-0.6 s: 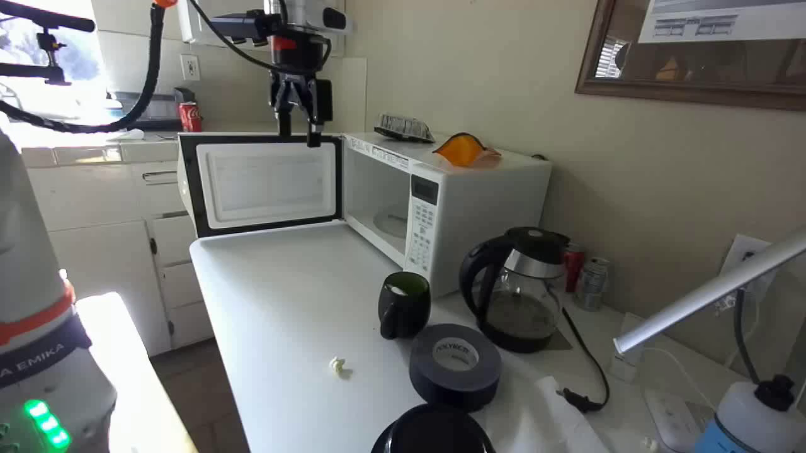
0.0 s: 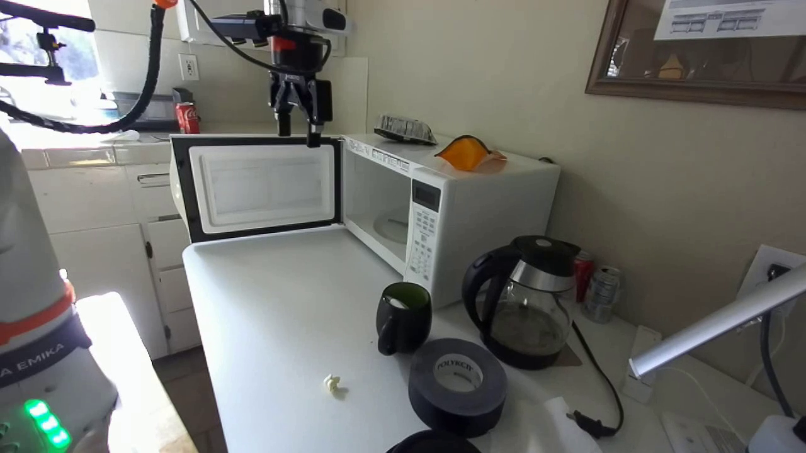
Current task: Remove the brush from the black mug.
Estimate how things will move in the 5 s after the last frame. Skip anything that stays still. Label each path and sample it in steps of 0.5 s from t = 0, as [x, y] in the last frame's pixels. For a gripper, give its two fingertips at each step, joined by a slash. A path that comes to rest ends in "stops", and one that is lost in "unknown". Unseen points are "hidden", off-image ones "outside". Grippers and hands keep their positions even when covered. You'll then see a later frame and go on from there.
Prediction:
gripper: [315, 147]/[287, 138] [315, 147]/[287, 137] [364, 146]/[326, 138] [382, 188]/[344, 175] [381, 210]/[336, 195] [389, 260]/[343, 243] [394, 262]/[349, 245] [410, 273]/[365, 256] [413, 295]/[377, 276] [414, 304]/[383, 286] [412, 300]/[389, 287]

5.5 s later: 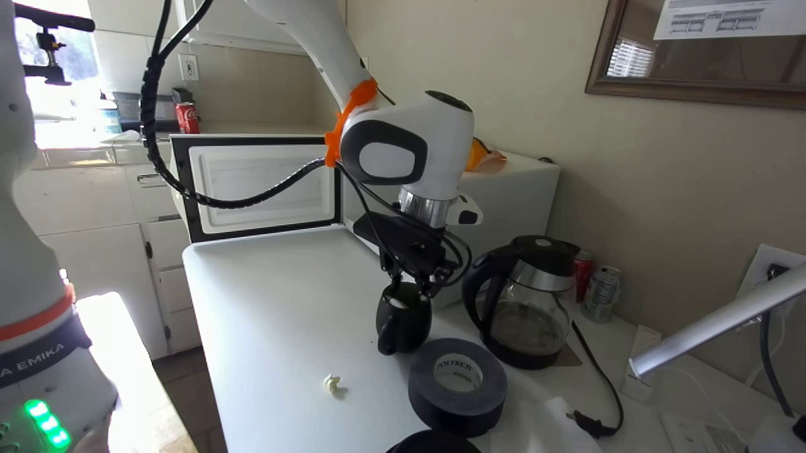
white and green scrub brush: [403, 315] [403, 316] [404, 318] [404, 312] [400, 282] [380, 262] [336, 256] [320, 273] [319, 321] [325, 347] [326, 350]
gripper: [417, 306]/[395, 293] [412, 313]/[389, 300] [406, 316]/[397, 312] [409, 303]/[402, 300] [405, 275]/[398, 272] [384, 253]/[376, 250] [339, 246]/[331, 244] [318, 267]/[309, 266] [327, 289]/[309, 287] [350, 283]/[308, 279] [372, 269]/[327, 260]

